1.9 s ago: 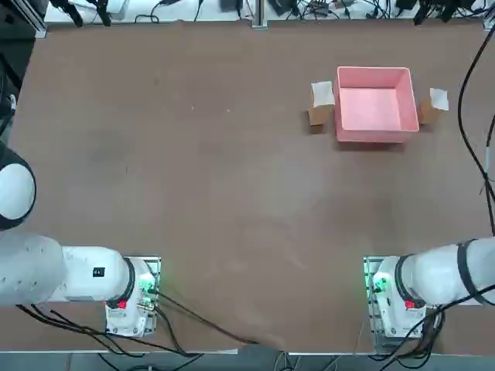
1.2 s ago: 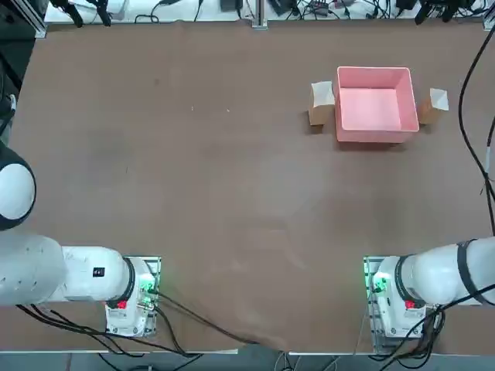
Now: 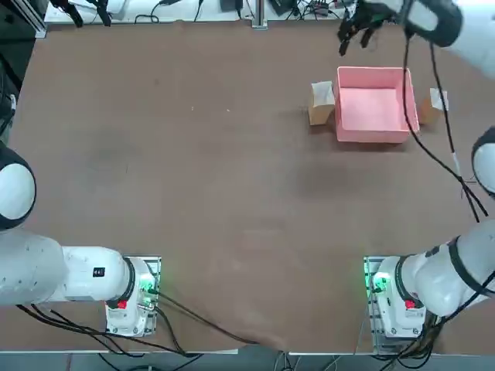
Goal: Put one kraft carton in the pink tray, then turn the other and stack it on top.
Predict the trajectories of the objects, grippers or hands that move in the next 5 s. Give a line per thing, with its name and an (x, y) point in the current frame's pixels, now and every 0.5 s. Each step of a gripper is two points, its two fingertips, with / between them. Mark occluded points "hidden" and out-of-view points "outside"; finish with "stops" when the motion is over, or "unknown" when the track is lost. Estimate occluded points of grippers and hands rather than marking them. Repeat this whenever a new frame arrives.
kraft carton with white interior: (322, 104) (322, 104) (322, 104) (322, 104) (319, 102) (319, 94) (340, 69) (379, 59) (381, 72) (383, 85) (380, 94)
right gripper: (342, 55)/(364, 47) (322, 71)/(342, 63) (314, 88)/(332, 81) (307, 104)/(322, 98) (309, 105)/(318, 100) (311, 96)/(316, 92) (331, 72)/(336, 66) (376, 65)/(379, 53) (382, 80)/(384, 65) (389, 95)/(388, 78) (388, 104)/(387, 86)

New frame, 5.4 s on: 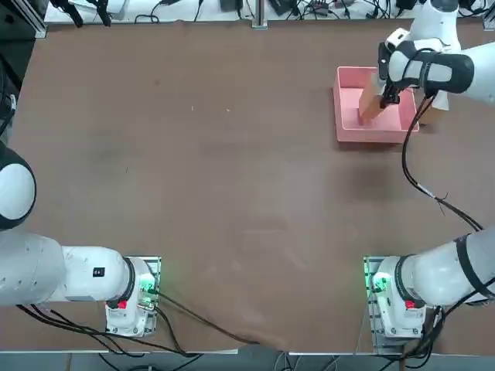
right gripper: (383, 107)/(381, 90) (382, 112)/(379, 90) (395, 99)/(393, 77) (413, 81)/(412, 59) (439, 70)/(445, 53) (442, 65)/(461, 56) (435, 73)/(456, 69) (429, 84)/(448, 84) (427, 89)/(445, 91) (425, 95)/(442, 96) (424, 98)/(439, 100)

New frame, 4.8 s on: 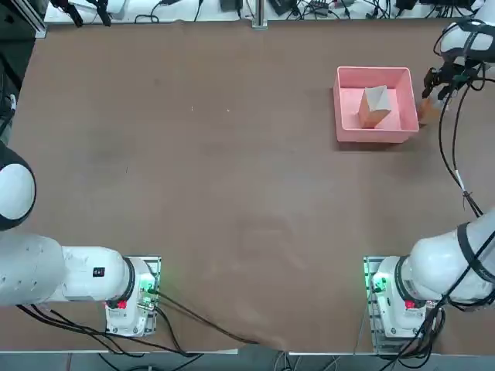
kraft carton with white interior: (433, 107) (433, 107) (433, 107) (440, 98) (446, 89) (449, 77) (435, 62) (409, 62) (397, 70) (385, 78) (382, 85)
right gripper: (424, 97)/(440, 99) (425, 99)/(439, 100) (424, 102)/(435, 103) (432, 92)/(442, 90) (440, 82)/(450, 77) (443, 71)/(452, 62) (428, 60)/(434, 45) (405, 63)/(410, 44) (397, 73)/(398, 54) (389, 83)/(387, 65) (386, 90)/(383, 72)

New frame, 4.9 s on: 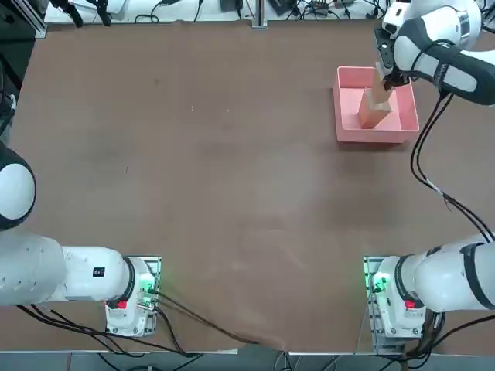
kraft carton with white interior: (383, 83) (380, 89) (378, 96) (375, 104) stops
right gripper: (387, 90)/(384, 71) (386, 92)/(383, 75) (385, 95)/(382, 79) (386, 100)/(382, 83) (399, 77)/(400, 63) (411, 53)/(417, 44) (413, 35)/(423, 29) (404, 23)/(418, 20) (400, 14)/(420, 13) (411, 12)/(439, 15) (418, 13)/(447, 20)

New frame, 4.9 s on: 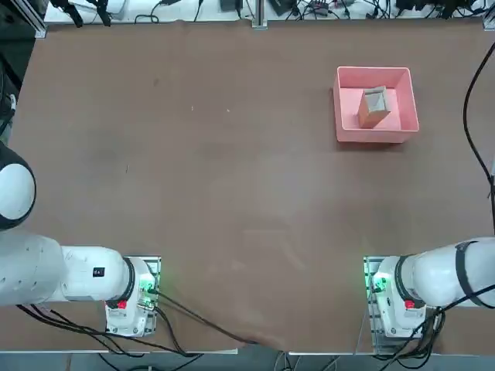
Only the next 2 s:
right gripper: (418, 10)/(446, 18) (421, 22)/(451, 25) (419, 23)/(450, 23) (417, 26)/(447, 22) (413, 22)/(442, 19)

